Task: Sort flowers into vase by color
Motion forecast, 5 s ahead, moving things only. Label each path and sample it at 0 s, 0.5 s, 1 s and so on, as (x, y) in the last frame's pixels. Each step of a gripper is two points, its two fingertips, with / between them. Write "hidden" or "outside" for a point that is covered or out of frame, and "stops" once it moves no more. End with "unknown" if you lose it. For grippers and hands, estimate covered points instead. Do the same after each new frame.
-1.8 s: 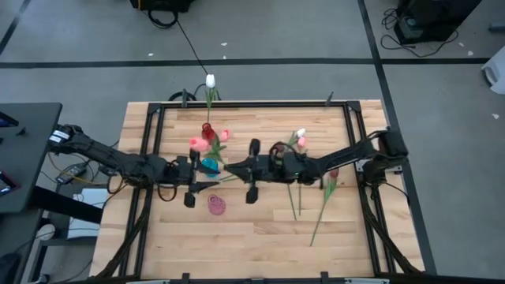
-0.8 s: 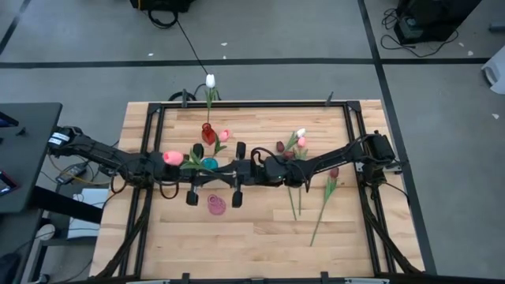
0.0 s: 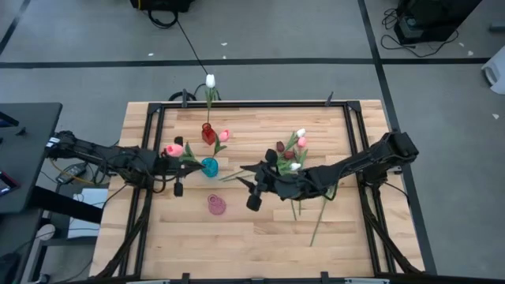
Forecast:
pink tulip: (189, 159) (193, 154) (195, 150) (196, 149) (200, 150) (205, 153) (212, 155) stops
robot's left gripper: (206, 166)/(206, 166) (203, 158)/(203, 158) (206, 159)/(206, 159) (206, 161)/(206, 161) (208, 165)/(208, 165) (209, 165)/(210, 168) (206, 162)/(207, 169) (199, 158)/(200, 167) (193, 155)/(194, 164) stops
robot's right gripper: (236, 175)/(241, 165) (239, 167)/(244, 159) (239, 167)/(243, 158) (239, 166)/(243, 157) (239, 166)/(243, 157) (238, 166)/(243, 158) (240, 168)/(245, 160) (250, 167)/(255, 159) (265, 165)/(270, 158) (288, 158)/(292, 154) (287, 156)/(291, 152)

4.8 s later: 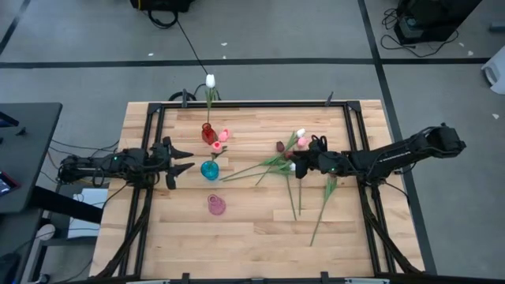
robot's left gripper: (193, 155)/(194, 164) (193, 155)/(194, 164) (192, 155)/(193, 164) (190, 153)/(191, 162) (188, 179)/(184, 187) (187, 182)/(181, 191) (189, 185)/(182, 193) (191, 179)/(185, 188) stops
robot's right gripper: (288, 156)/(293, 152) (286, 156)/(291, 152) (286, 157)/(290, 153) (286, 159)/(290, 154) (285, 159)/(289, 154) (278, 168)/(282, 164) (272, 177)/(276, 172) (272, 181)/(277, 176) (306, 191)/(313, 187) (318, 212)/(326, 209) (321, 209)/(328, 207)

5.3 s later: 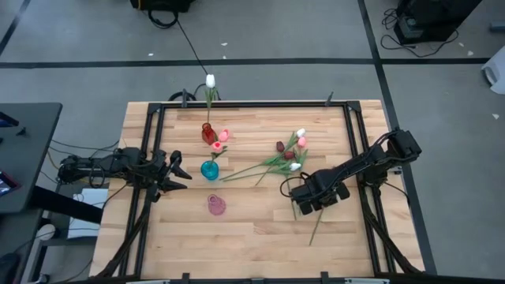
pink tulip: (301, 172) (300, 170) (295, 164) stops
dark red tulip: (324, 203) (320, 199) (305, 185) (286, 168) (271, 166) (257, 168) (229, 174) (214, 180) (208, 181) stops
robot's right gripper: (322, 207)/(327, 205) (322, 201)/(322, 201) (308, 186)/(308, 186) (286, 176)/(286, 176) (265, 171)/(265, 171) (255, 170)/(255, 169) (219, 187)/(219, 187) (210, 187)/(210, 187) (208, 187)/(208, 186) (214, 194)/(215, 186) (258, 168)/(264, 164)

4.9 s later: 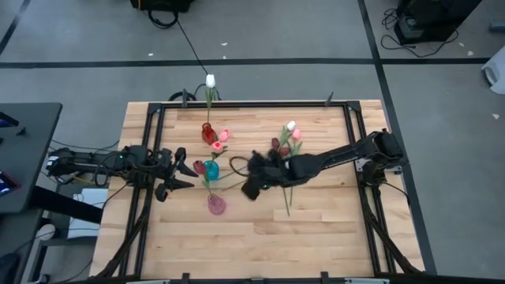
pink tulip: (294, 164) (294, 164) (294, 164) (294, 164) (281, 161) (268, 157) (250, 157) (238, 157) (234, 126) (208, 115) (192, 114)
robot's left gripper: (198, 177)/(194, 186) (198, 178)/(195, 186) (198, 178)/(195, 186) (199, 178)/(195, 186) (199, 177)/(195, 186) (200, 174)/(197, 183) (198, 180)/(193, 189) (199, 162)/(197, 171) (183, 140)/(182, 151) (196, 135)/(196, 146) (200, 129)/(201, 140)
robot's right gripper: (247, 174)/(251, 168) (278, 166)/(284, 162) (292, 172)/(299, 169) (291, 167)/(296, 164) (298, 164)/(298, 163) (285, 153)/(285, 152) (252, 165)/(252, 165) (238, 166)/(238, 166) (232, 140)/(232, 140) (205, 126)/(205, 126) (195, 126)/(195, 126)

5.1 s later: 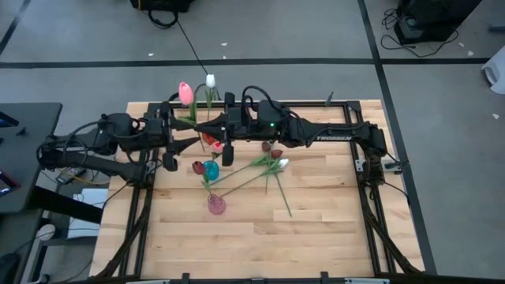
pink tulip: (191, 115) (192, 116) (192, 122) (175, 124) (187, 134) (194, 140) (195, 144) (195, 149) (195, 152) stops
robot's left gripper: (200, 126)/(201, 138) (201, 123)/(202, 134) (202, 130)/(202, 131) (184, 131)/(184, 132) (201, 148)/(201, 148) (204, 151)/(204, 152) (204, 152)/(204, 153) (206, 155)/(206, 157) (207, 156)/(209, 165) (206, 153)/(208, 161) (204, 160)/(207, 169)
robot's right gripper: (195, 126)/(195, 126) (196, 127)/(196, 127) (196, 129)/(196, 126) (214, 138)/(216, 131) (228, 156)/(230, 149) (238, 162)/(240, 156) (239, 169)/(241, 162) (248, 170)/(251, 165) (248, 171)/(251, 165) (257, 171)/(261, 166) (262, 173)/(266, 169)

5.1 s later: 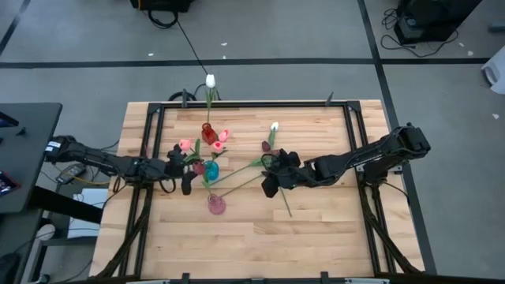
pink tulip: (195, 155) (189, 166) (189, 164) stops
white tulip: (270, 155) (270, 155) (270, 155) (270, 155) (270, 155) (270, 155) (271, 155) (271, 155) (264, 151) (251, 143) (249, 136)
robot's right gripper: (262, 174)/(266, 170) (258, 180)/(261, 176) (260, 168)/(264, 164) (264, 163)/(269, 161) (265, 183)/(269, 181) (264, 181)/(269, 179) (262, 177)/(267, 175) (264, 175)/(267, 174) (265, 174)/(265, 174) (258, 168)/(259, 167) (258, 168)/(258, 168)

